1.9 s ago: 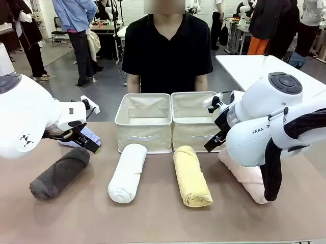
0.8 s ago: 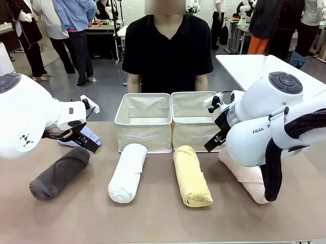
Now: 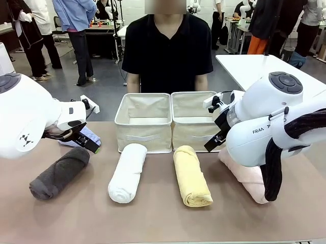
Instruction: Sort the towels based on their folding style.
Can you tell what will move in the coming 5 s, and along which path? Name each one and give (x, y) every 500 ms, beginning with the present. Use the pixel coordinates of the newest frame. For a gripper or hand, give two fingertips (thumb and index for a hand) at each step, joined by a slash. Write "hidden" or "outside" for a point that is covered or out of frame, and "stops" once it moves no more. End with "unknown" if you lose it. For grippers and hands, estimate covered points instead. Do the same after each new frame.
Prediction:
robot's left gripper: (98, 150)/(81, 140) (92, 142)/(76, 131) (74, 97)/(56, 84) (73, 92)/(55, 79) (68, 91)/(54, 79) (20, 88)/(23, 81) outside outside stops
robot's right gripper: (225, 138)/(208, 149) (225, 129)/(208, 141) (232, 90)/(211, 104) (233, 86)/(211, 100) (236, 86)/(217, 97) (271, 82)/(269, 83) (297, 87)/(307, 86) (308, 92)/outside (308, 94)/(324, 93) (314, 92)/outside (313, 92)/outside

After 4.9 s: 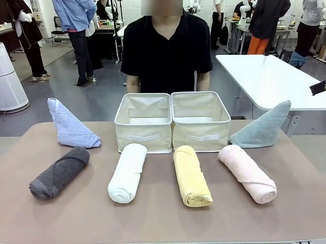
pink rolled towel: (248, 174) (248, 174) (248, 174) (246, 162) (243, 147) (241, 132) (228, 122) (213, 113) (198, 105) (195, 110) (195, 115)
hand on the right: outside outside (204, 72)/(205, 76) (210, 83)/(215, 86) (218, 98)/(227, 100) (227, 112)/(240, 113) (219, 109)/(228, 113) (208, 102)/(209, 110) (196, 95)/(191, 107) (191, 102)/(186, 115) (187, 108)/(186, 122)
robot's left gripper: outside outside outside outside outside outside (20, 88)/(27, 82) (34, 93)/(37, 85) (33, 92)/(37, 85) (35, 95)/(44, 86) (41, 103)/(52, 95)

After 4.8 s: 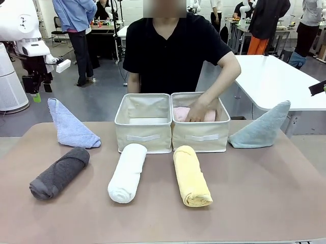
blue triangular folded towel: (71, 128) (71, 128) (71, 128) (71, 128) (69, 128) (67, 128) (64, 129) (35, 101) (28, 89) (31, 85) (42, 84)
hand on the right: (190, 108)/(185, 122) (184, 107)/(187, 122) (181, 107)/(189, 123) (183, 110)/(195, 123) (183, 97)/(192, 108) (183, 81)/(186, 88) (182, 64)/(180, 69) (192, 67)/(190, 72) (173, 71)/(171, 75) (144, 98)/(145, 106) (112, 160)/(121, 177)
robot's left gripper: (40, 101)/(51, 92) (47, 105)/(57, 98) (51, 108)/(62, 102) (55, 114)/(63, 109) (58, 115)/(64, 111) (58, 115)/(60, 113) (51, 113)/(53, 111) (15, 82)/(19, 82) (2, 64)/(5, 63) (8, 65)/(11, 64) (18, 65)/(22, 63)

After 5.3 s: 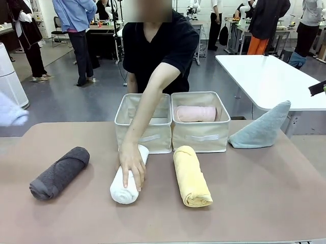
white rolled towel: (129, 174) (105, 149) (140, 76) (187, 86) (196, 109) (196, 118) (196, 120) stops
blue triangular folded towel: (0, 106) (0, 112) (0, 109) (19, 88) (79, 66) (110, 72) (119, 81) (128, 89) (136, 96) (140, 104) (141, 113)
hand on the right: (117, 168)/(126, 187) (104, 136)/(97, 152) (136, 59)/(128, 57) (184, 75)/(176, 77) (190, 100)/(181, 108) (189, 110)/(180, 121) (185, 111)/(182, 123) (180, 113)/(184, 124) (177, 115)/(187, 126) (176, 117)/(187, 126) (190, 117)/(193, 127)
robot's left gripper: outside outside outside outside (58, 47)/(60, 45) (92, 58)/(94, 57) (93, 61)/(94, 59) (110, 73)/(111, 71) (123, 81)/(123, 79) (128, 89)/(128, 87) (129, 101)/(129, 99)

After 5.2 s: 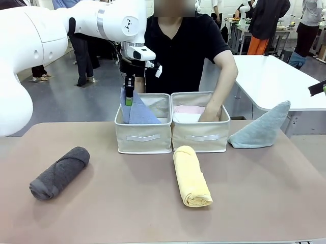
blue triangular folded towel: (141, 117) (141, 124) (142, 126) (141, 126) (139, 126) stops
hand on the left: outside outside outside outside outside outside outside outside outside (148, 70)/(148, 78) (126, 68)/(123, 78)
hand on the right: (200, 116)/(198, 127) (199, 116)/(195, 127) (191, 118)/(191, 125) (190, 118)/(194, 125) outside outside outside outside outside outside outside
robot's left gripper: (130, 104)/(130, 103) (131, 113)/(131, 112) (132, 114)/(132, 111) (132, 113)/(133, 106) (131, 111)/(133, 104) (130, 107)/(132, 99) (89, 74)/(95, 68) (6, 77)/(15, 70) outside/(8, 74) outside/(5, 73) outside/(5, 72)

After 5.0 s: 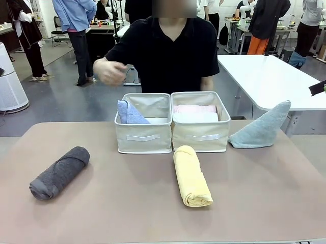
dark gray rolled towel: (60, 173) (60, 173) (60, 171) (82, 137) (123, 94) (182, 97) (196, 112) (195, 123) (195, 129) hidden hidden
hand on the left: (126, 68)/(123, 78) (81, 142)/(60, 149) (71, 164)/(47, 164) (87, 127)/(71, 138) (120, 81)/(114, 106) (173, 93)/(190, 101) (191, 105)/(207, 113) (193, 110)/(207, 117) (184, 101)/(195, 104) (155, 81)/(163, 82) (121, 77)/(124, 81)
robot's left gripper: outside/(5, 72) outside outside stops
robot's right gripper: (312, 92)/outside (312, 92)/outside (313, 92)/outside (318, 87)/(316, 93) (311, 102)/(312, 106) (309, 100)/(310, 104) (297, 81)/(300, 91) (287, 90)/(295, 100) (288, 94)/(299, 104) (286, 95)/(298, 105) (279, 102)/(291, 113)

